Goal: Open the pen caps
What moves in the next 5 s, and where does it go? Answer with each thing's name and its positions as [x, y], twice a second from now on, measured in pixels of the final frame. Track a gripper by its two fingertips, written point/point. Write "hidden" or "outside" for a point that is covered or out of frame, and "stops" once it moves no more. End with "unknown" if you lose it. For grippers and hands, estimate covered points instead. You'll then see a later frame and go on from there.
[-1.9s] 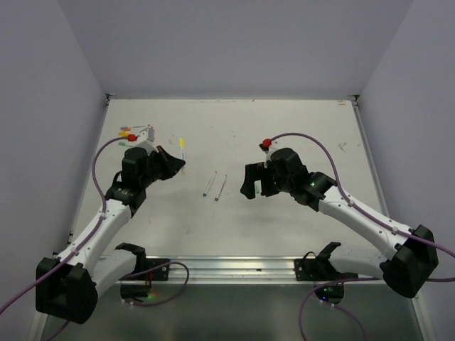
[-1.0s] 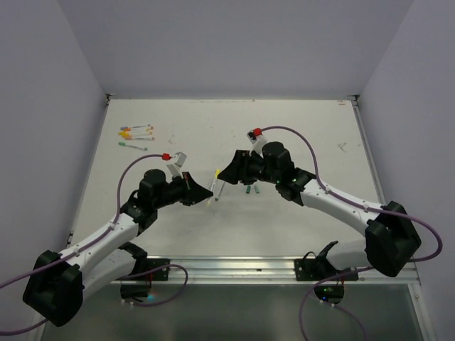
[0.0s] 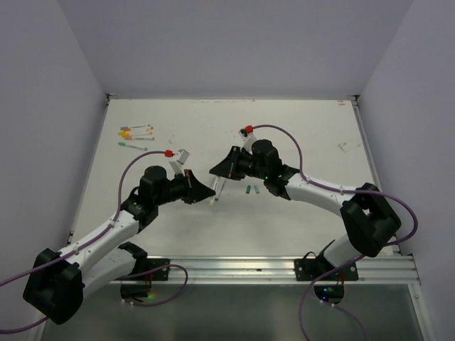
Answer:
white pen with yellow end: [215, 189] [218, 192] [217, 193] [217, 193] [218, 190] [218, 192] [215, 196] [196, 182] [195, 183] [199, 186] [200, 187]
robot's left gripper: [214, 192]/[214, 192] [213, 191]/[218, 192] [217, 193]/[221, 193] [217, 194]/[217, 194] [221, 190]/[221, 190] [221, 190]/[221, 190] [221, 199]/[221, 199] [195, 182]/[195, 182] [195, 179]/[196, 179] [200, 184]/[201, 184] [199, 184]/[204, 183]
robot's right gripper: [212, 171]/[213, 171] [213, 175]/[215, 175] [211, 175]/[212, 176] [212, 177]/[214, 177] [216, 171]/[218, 172] [217, 168]/[218, 169] [232, 146]/[234, 147] [265, 171]/[267, 171] [267, 188]/[269, 189] [264, 186]/[269, 187] [261, 185]/[268, 185]

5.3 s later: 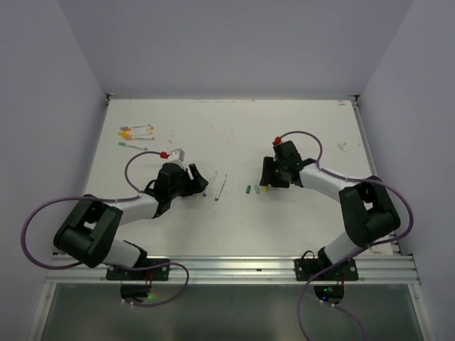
white pen with green end: [134, 146] [134, 146] hidden hidden hidden hidden hidden hidden [209, 178] [216, 187] [219, 189]
green pen cap: [122, 143] [122, 143] [122, 143] hidden hidden hidden hidden hidden [212, 163] [221, 171] [224, 174]
robot's left gripper: [192, 185]/[207, 182] [171, 172]/[191, 164] [144, 155]/[161, 138] [136, 165]/[147, 149] [132, 161]/[142, 145] [132, 155]/[135, 152] [130, 170]/[130, 170] [179, 161]/[179, 161] [208, 184]/[208, 184] [215, 194]/[215, 194] [217, 195]/[217, 195]
robot's right gripper: [261, 184]/[272, 185] [259, 177]/[280, 179] [246, 178]/[265, 180] [246, 176]/[264, 175] [246, 178]/[264, 176] [247, 177]/[264, 175] [249, 177]/[268, 176] [250, 179]/[269, 180] [226, 179]/[245, 178] [218, 174]/[231, 174] [217, 170]/[222, 170]

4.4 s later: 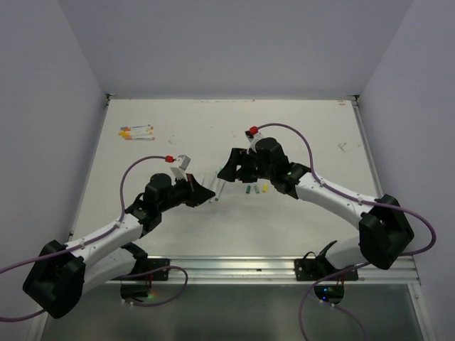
white pen with green end: [215, 187] [219, 188] [220, 190] [220, 191] [220, 191] [220, 191] [220, 191] [220, 187] [217, 193] [200, 181] [189, 180]
robot's left gripper: [214, 193]/[214, 193] [217, 195]/[217, 195] [218, 196]/[218, 196] [218, 197]/[219, 197] [220, 197]/[222, 198] [222, 198]/[222, 198] [223, 197]/[223, 197] [221, 195]/[221, 195] [216, 200]/[216, 200] [199, 185]/[200, 185] [185, 184]/[185, 184]
robot's right gripper: [218, 175]/[233, 175] [217, 170]/[223, 171] [216, 170]/[218, 171] [215, 172]/[217, 172] [214, 172]/[216, 173] [213, 173]/[216, 174] [213, 175]/[215, 175] [214, 171]/[216, 172] [244, 133]/[246, 134] [260, 161]/[262, 162] [271, 180]/[273, 180]

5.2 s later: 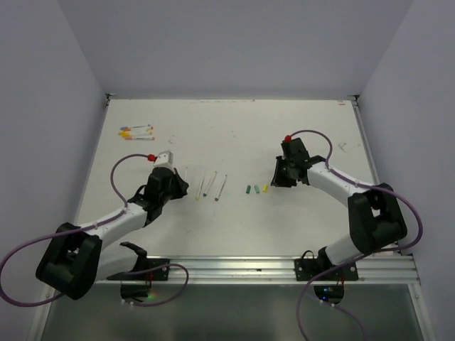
white pen with green end: [185, 181] [191, 186] [195, 187] stops
robot's left gripper: [186, 184]/[186, 184] [191, 189]/[192, 189] [193, 190]/[196, 189] [191, 190]/[197, 189] [174, 177]/[194, 170] [155, 158]/[172, 144] [143, 148]/[155, 132] [139, 149]/[151, 134] [137, 150]/[148, 137] [141, 152]/[141, 152] [147, 172]/[147, 172]
robot's right gripper: [273, 184]/[275, 184] [272, 186]/[275, 187] [269, 187]/[272, 187] [266, 185]/[272, 187] [265, 178]/[278, 180] [262, 175]/[276, 178] [257, 178]/[270, 180] [255, 179]/[268, 181] [254, 179]/[267, 181] [256, 175]/[269, 176] [256, 174]/[273, 177]

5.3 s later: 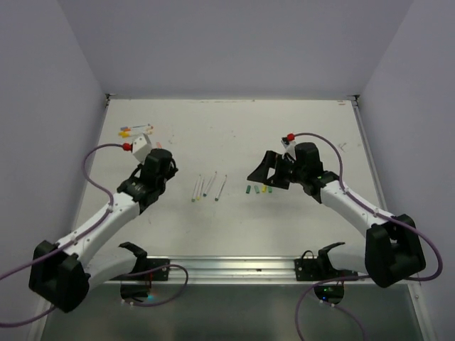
white pen with peach end: hidden [200, 187] [215, 198] [219, 201] [219, 201] [217, 200] stops
peach pen cap: [159, 145] [201, 171] [219, 183] [224, 185] [222, 185] [220, 185] [220, 185] [220, 185] [220, 185] [221, 183] [224, 184]
robot's left gripper: [168, 165]/[168, 165] [200, 193]/[200, 193] [215, 208]/[215, 208] [218, 207]/[218, 207] [218, 208]/[218, 208] [218, 204]/[224, 207] [223, 209]/[224, 209] [224, 209]/[224, 209] [223, 210]/[224, 210] [221, 206]/[222, 206] [217, 209]/[218, 209]
robot's right gripper: [248, 178]/[264, 182] [232, 174]/[244, 173] [223, 180]/[235, 180] [219, 183]/[226, 183] [216, 183]/[218, 183] [213, 181]/[215, 182] [213, 182]/[215, 182] [213, 183]/[215, 184] [212, 184]/[214, 184] [212, 178]/[214, 178] [243, 146]/[243, 146]

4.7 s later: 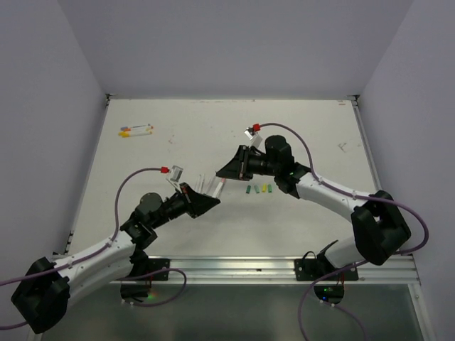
white pen with peach end: [217, 193] [215, 202] [205, 190] [203, 190] [203, 190] [202, 189] [199, 190] [196, 190] [187, 190] [178, 186] hidden
peach pen cap: [224, 179] [223, 189] [211, 176] [208, 176] [208, 176] [208, 173] hidden hidden hidden hidden hidden
robot's left gripper: [219, 201]/[219, 201] [217, 210]/[217, 210] [208, 195]/[209, 195] [206, 196]/[207, 196] [206, 196]/[207, 196] [215, 193]/[215, 193] [214, 197]/[214, 197] [197, 195]/[198, 195] [190, 196]/[191, 196] [180, 186]/[181, 186] [184, 187]/[185, 187]
robot's right gripper: [219, 172]/[220, 172] [234, 149]/[240, 152] [209, 174]/[218, 176] [205, 175]/[208, 175] [199, 173]/[200, 174] [194, 167]/[195, 167] [196, 169]/[197, 169] [202, 166]/[204, 166] [228, 153]/[230, 153] [273, 174]/[275, 175] [276, 187]/[279, 188]

